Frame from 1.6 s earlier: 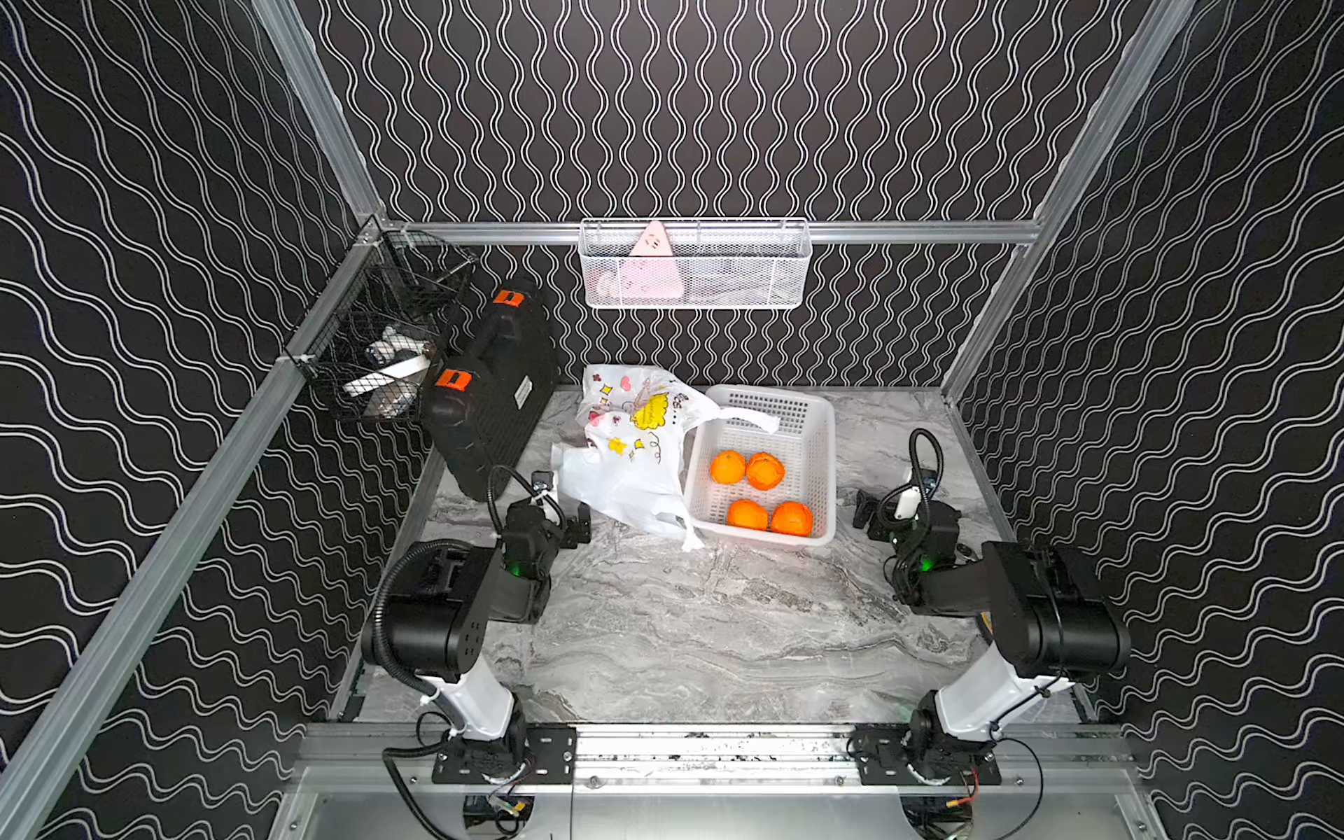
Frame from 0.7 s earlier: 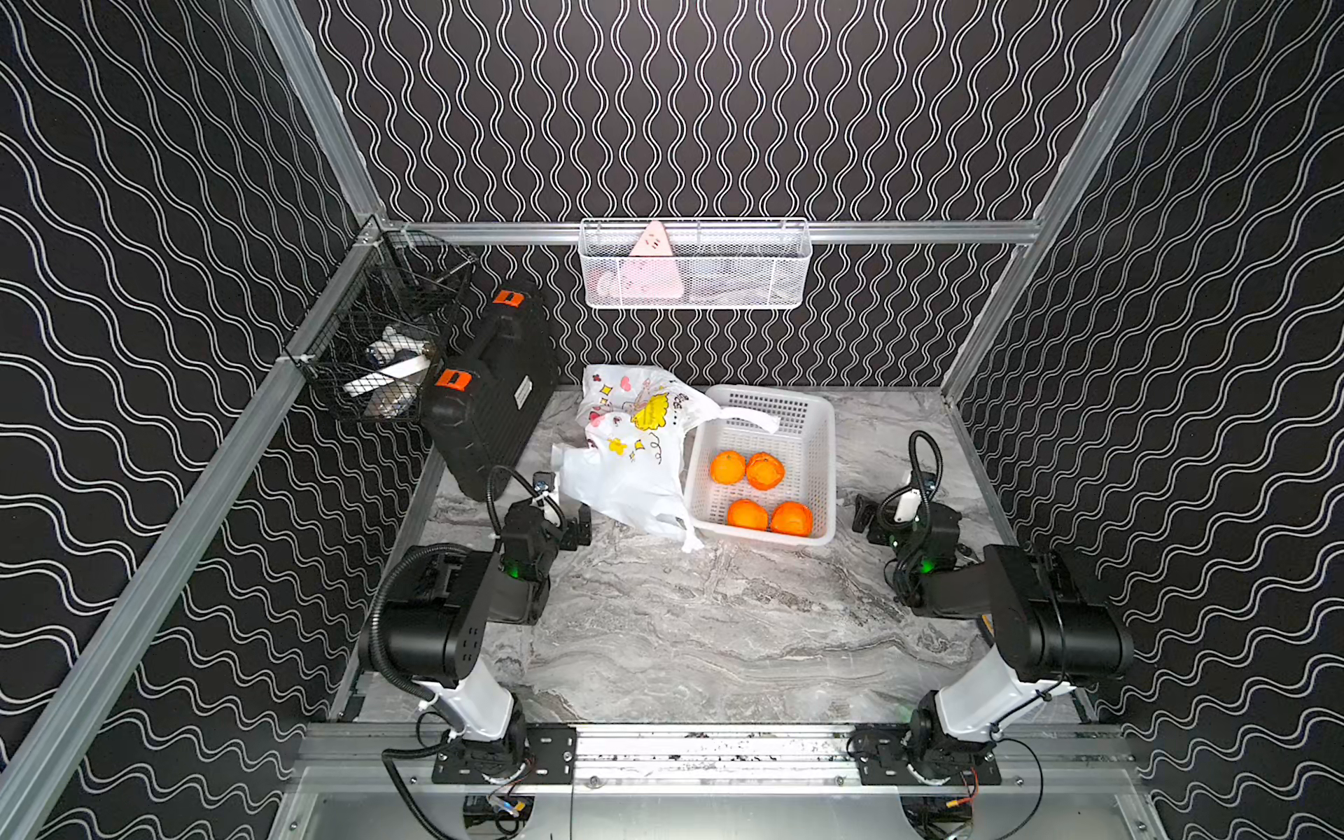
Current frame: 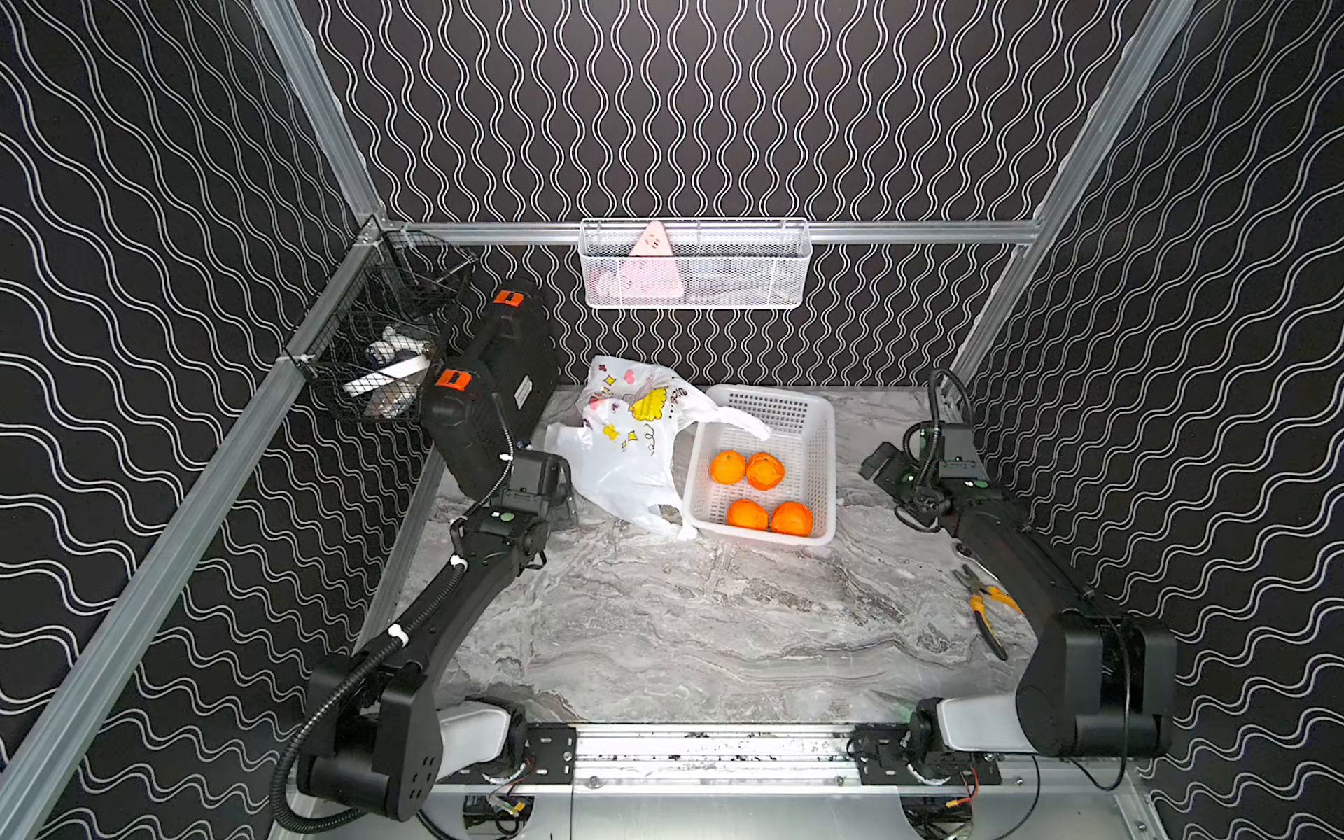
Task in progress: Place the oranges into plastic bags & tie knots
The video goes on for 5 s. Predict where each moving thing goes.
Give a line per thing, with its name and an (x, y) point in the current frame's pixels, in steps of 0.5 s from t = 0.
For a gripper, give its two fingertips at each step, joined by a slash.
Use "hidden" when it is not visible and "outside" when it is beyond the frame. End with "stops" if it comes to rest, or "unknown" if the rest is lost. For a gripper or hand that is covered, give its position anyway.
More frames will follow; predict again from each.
orange: (764, 470) (764, 470) (764, 470) (764, 470) (771, 471) (806, 477) (808, 480) (807, 482) (815, 481) (819, 477) (819, 470)
orange: (727, 466) (727, 466) (727, 466) (727, 466) (734, 468) (769, 477) stops
orange: (748, 517) (748, 517) (748, 517) (748, 517) (756, 518) (798, 525) stops
orange: (792, 519) (792, 519) (792, 519) (792, 519) (800, 520) (842, 525) stops
white printed plastic bag: (634, 443) (632, 443) (630, 443) (630, 443) (627, 450) (641, 475) (647, 482) stops
white plastic basket: (762, 466) (762, 466) (762, 466) (762, 466) (770, 467) (811, 470) stops
robot's left gripper: (515, 507)/(561, 498) (620, 474)/(676, 481) (646, 436)/(692, 454) (636, 430)/(660, 441) (628, 441)/(630, 442) (652, 463)/(653, 463) (660, 465)/(662, 465) (661, 472)/(662, 472) (662, 468)/(663, 468) (654, 456)/(655, 455) (660, 474)/(661, 474)
robot's right gripper: (868, 463)/(908, 496) (837, 472)/(877, 504) (827, 471)/(865, 503) (820, 476)/(854, 505) (827, 478)/(850, 494) (870, 483)/(900, 496) (832, 461)/(870, 475) (797, 471)/(835, 483) (800, 482)/(828, 491) (804, 475)/(840, 486) (808, 472)/(833, 479)

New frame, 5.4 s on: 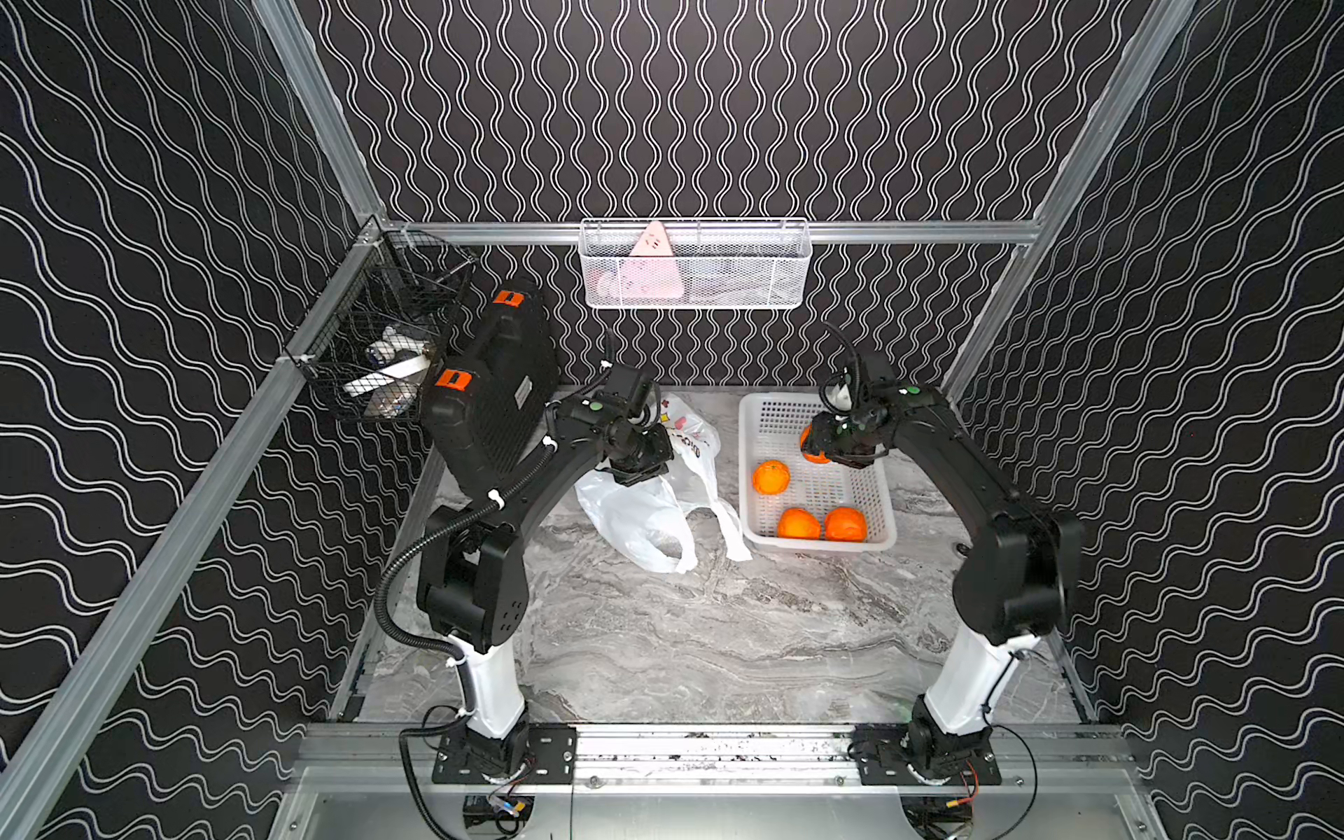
orange: (815, 443) (695, 481) (680, 472) hidden (659, 506) (661, 510) (662, 510) (662, 510) (661, 509) (660, 508) hidden
orange: (771, 477) hidden (771, 477) (771, 477) hidden (771, 477) (772, 475) (778, 475) (742, 475) (695, 475) (671, 486)
white printed plastic bag: (651, 483) (651, 483) (647, 483) (645, 487) (641, 496) (641, 501) stops
robot's right gripper: (804, 449)/(830, 457) (689, 488)/(712, 495) (666, 476)/(689, 483) (654, 484)/(690, 496) (703, 473)/(731, 486) (791, 477)/(828, 493) (766, 467)/(802, 483) (760, 469)/(784, 481) (793, 453)/(817, 464) (688, 473)/(709, 482) (641, 479)/(661, 489)

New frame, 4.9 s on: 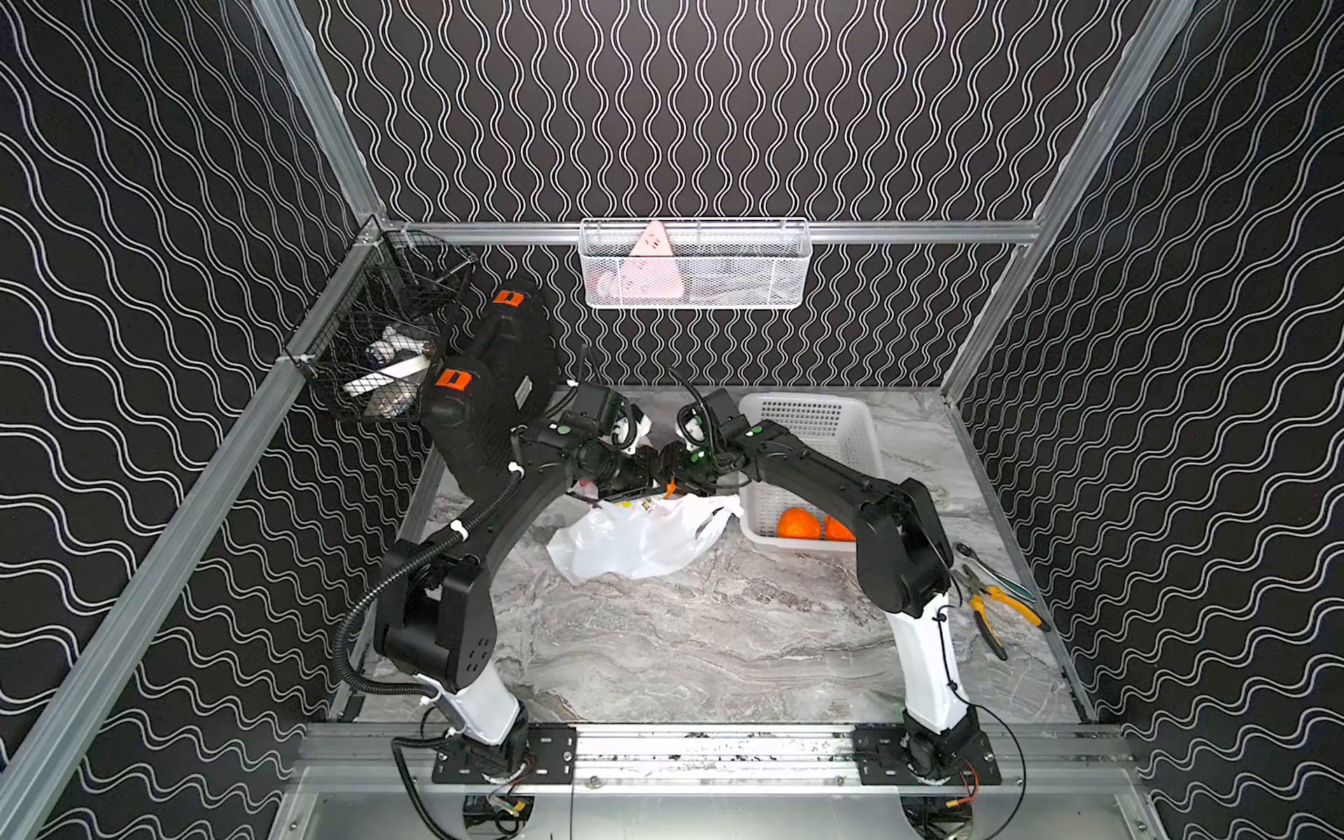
orange: (670, 483) (674, 496) (660, 527) hidden (674, 508) (677, 520) stops
orange: (798, 525) (798, 525) (798, 525) hidden (798, 525) (798, 525) (798, 525) (798, 525) (798, 525) (801, 506) (734, 509)
white printed plastic bag: (638, 506) (637, 512) (622, 511) (626, 510) (635, 509) (648, 525) (655, 530) stops
robot's left gripper: (664, 488)/(665, 488) (659, 497)/(660, 497) (655, 508)/(656, 508) (652, 504)/(653, 503) (666, 501)/(668, 501) (651, 519)/(652, 519) (662, 516)/(663, 515) stops
robot's right gripper: (646, 479)/(666, 488) (653, 504)/(672, 514) (632, 549)/(649, 560) (616, 533)/(640, 550) (641, 531)/(672, 550) (685, 508)/(713, 523) (667, 486)/(692, 506) (777, 487)/(813, 504) (781, 514)/(821, 525) (788, 518)/(813, 524) (742, 500)/(764, 512)

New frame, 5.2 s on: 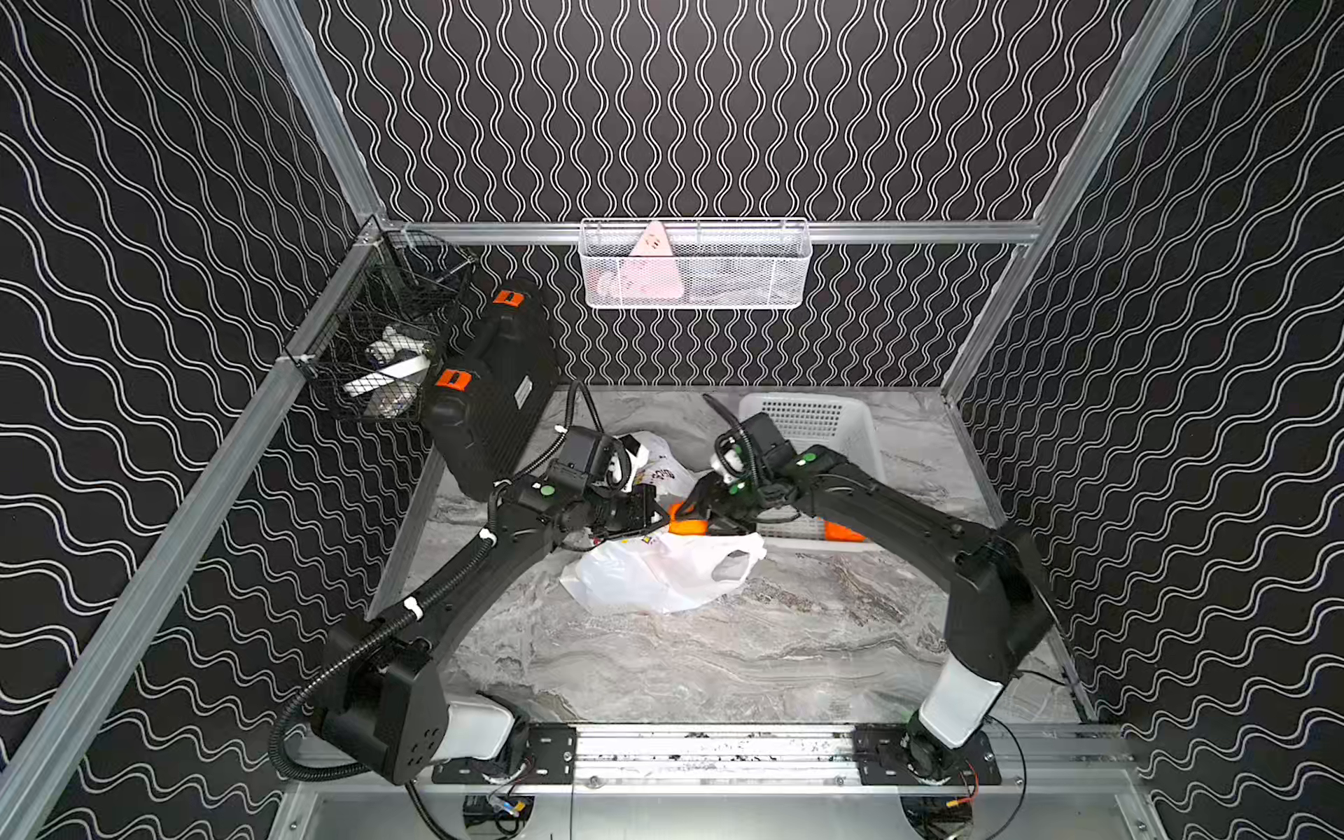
orange: (844, 525) (844, 525) (844, 525) (844, 525) (811, 514) (777, 504) hidden (682, 531) hidden hidden hidden
white plastic basket: (813, 470) (813, 470) (813, 470) (813, 470) (813, 470) (813, 470) (813, 470) (813, 470) (813, 469) (817, 451) (824, 437)
robot's left gripper: (668, 519)/(669, 519) (667, 517)/(669, 517) (665, 534)/(666, 533) (665, 534)/(666, 534) (666, 530)/(667, 529) (668, 523)/(669, 523) (669, 518)/(670, 518) (666, 519)/(669, 519) (657, 474)/(687, 474) (705, 475)/(736, 494) (728, 500)/(750, 528)
robot's right gripper: (679, 516)/(700, 529) (674, 512)/(708, 538) (762, 475)/(795, 498) (831, 505)/(875, 518) (834, 521)/(860, 527) (800, 494)/(824, 506) (634, 505)/(663, 532) (686, 498)/(717, 527) (755, 532)/(788, 555) (824, 496)/(851, 515) (798, 519)/(824, 548)

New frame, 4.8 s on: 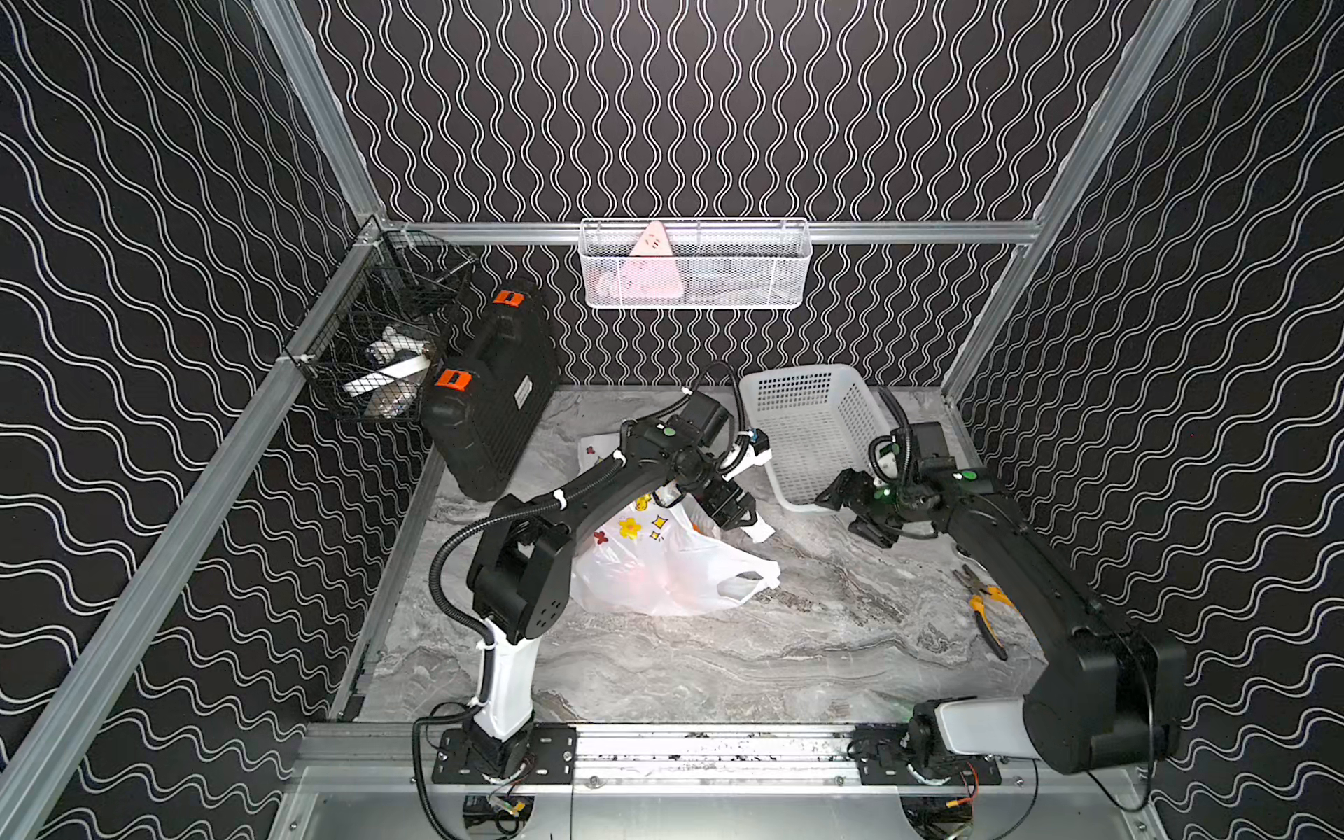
white printed plastic bag: (659, 538) (659, 538) (660, 538) (667, 544) (671, 546) (672, 545) (675, 544) (698, 515) (695, 505) (707, 538) (714, 554)
robot's left gripper: (729, 492)/(753, 521) (729, 504)/(749, 531) (731, 502)/(751, 527) (738, 489)/(758, 519) (742, 492)/(762, 533) (743, 502)/(755, 530) (748, 501)/(749, 502) (709, 388)/(711, 388) (606, 395)/(608, 395) (640, 466)/(642, 466) (654, 455)/(656, 454)
robot's right gripper: (817, 502)/(848, 527) (757, 552)/(784, 576) (759, 573)/(768, 580) (777, 600)/(778, 601) (778, 611)/(779, 611) (775, 610)/(776, 611) (786, 585)/(787, 585) (797, 499)/(798, 499) (821, 442)/(823, 442) (810, 487)/(830, 488) (719, 427)/(746, 428)

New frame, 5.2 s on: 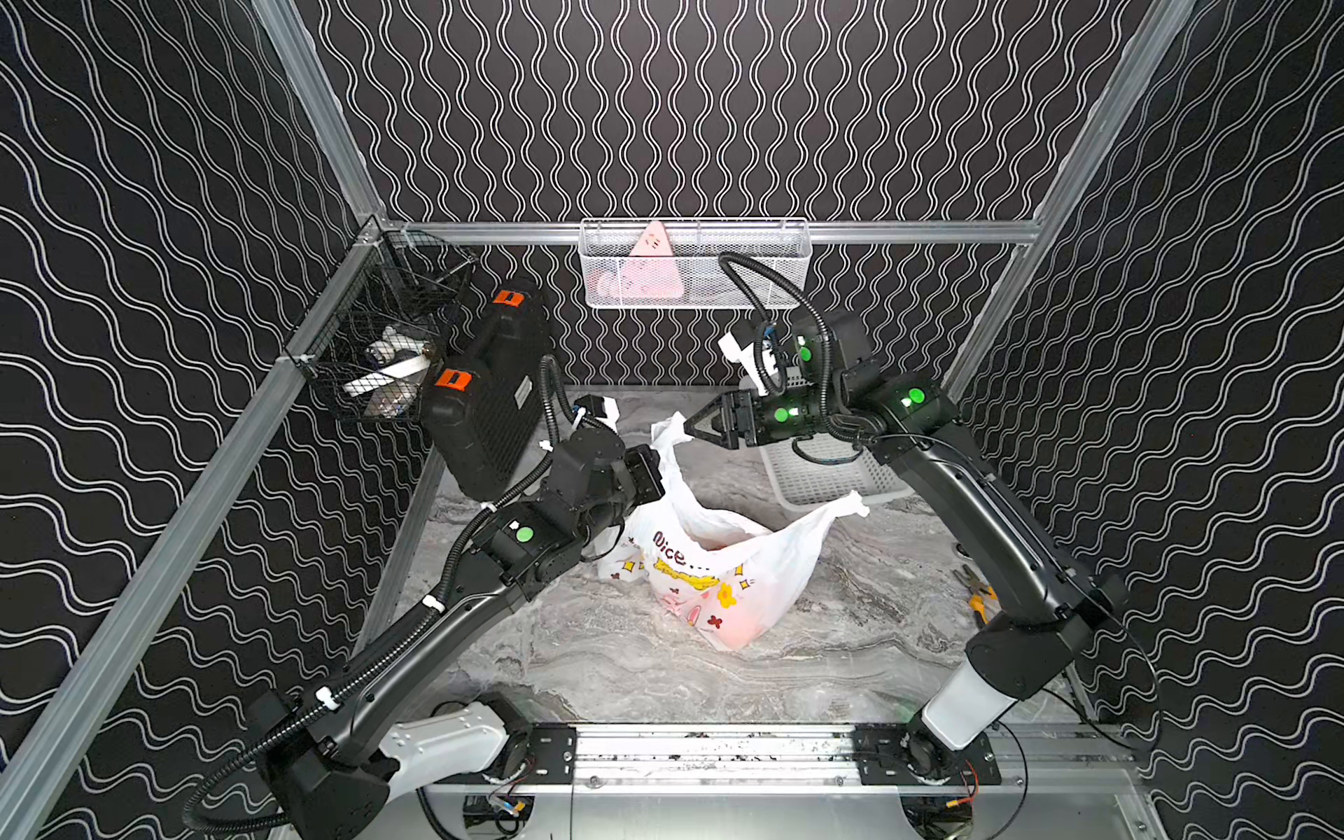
robot's left gripper: (656, 455)/(658, 454) (658, 457)/(659, 457) (631, 460)/(679, 462) (671, 466)/(691, 480) (680, 460)/(688, 470) (678, 459)/(678, 459) (657, 456)/(658, 456) (653, 454)/(654, 454) (652, 457)/(653, 457) (671, 470)/(673, 470) (682, 483)/(684, 483)
robot's right gripper: (687, 427)/(712, 424) (678, 429)/(680, 429) (679, 424)/(680, 424) (673, 432)/(674, 432) (678, 430)/(679, 430) (697, 418)/(720, 417) (822, 453)/(872, 465) (803, 491)/(847, 502) (798, 477)/(802, 477) (787, 454)/(789, 454) (707, 458)/(708, 458)

